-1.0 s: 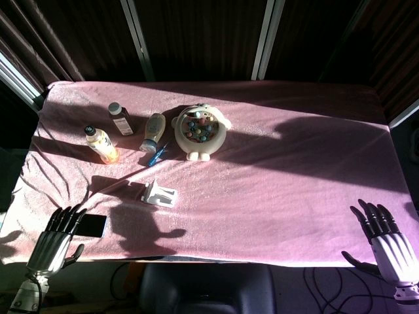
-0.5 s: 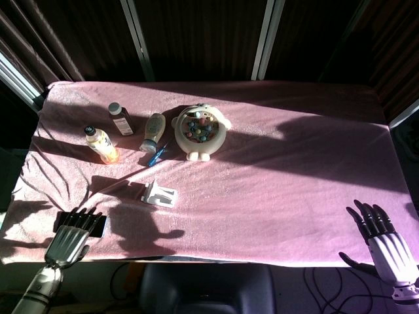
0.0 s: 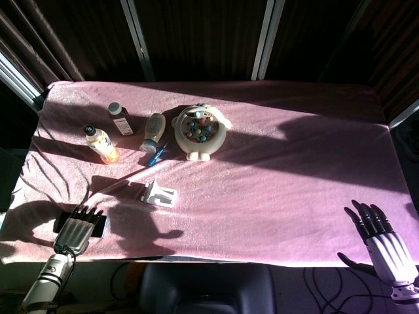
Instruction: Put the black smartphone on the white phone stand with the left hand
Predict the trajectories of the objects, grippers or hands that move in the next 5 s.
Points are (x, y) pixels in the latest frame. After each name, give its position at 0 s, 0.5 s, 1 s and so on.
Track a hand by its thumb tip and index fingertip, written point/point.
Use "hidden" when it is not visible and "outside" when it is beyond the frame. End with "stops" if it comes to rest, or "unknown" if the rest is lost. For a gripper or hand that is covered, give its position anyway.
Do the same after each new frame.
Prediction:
black smartphone: (80, 224) (80, 224) (80, 224) (81, 224) (92, 215) (105, 194) (121, 179) (137, 180) (148, 181) (154, 183) (153, 182)
left robot hand: (87, 243)/(103, 211) (85, 241)/(99, 213) (85, 238)/(98, 211) (87, 237)/(100, 211) (102, 228)/(108, 201) (112, 206)/(113, 178) (122, 191)/(124, 163) (135, 194)/(140, 166) (145, 196)/(151, 167) (150, 197)/(157, 169) (149, 196)/(156, 168)

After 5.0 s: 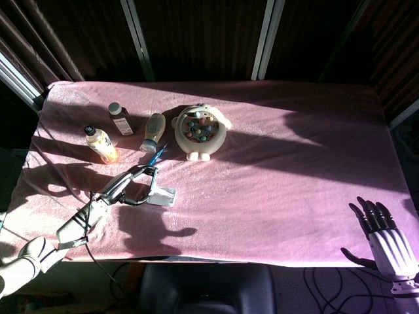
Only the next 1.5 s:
left robot hand: (149, 196)/(156, 168) (149, 196)/(155, 166) (148, 197)/(153, 160) (139, 198)/(142, 156)

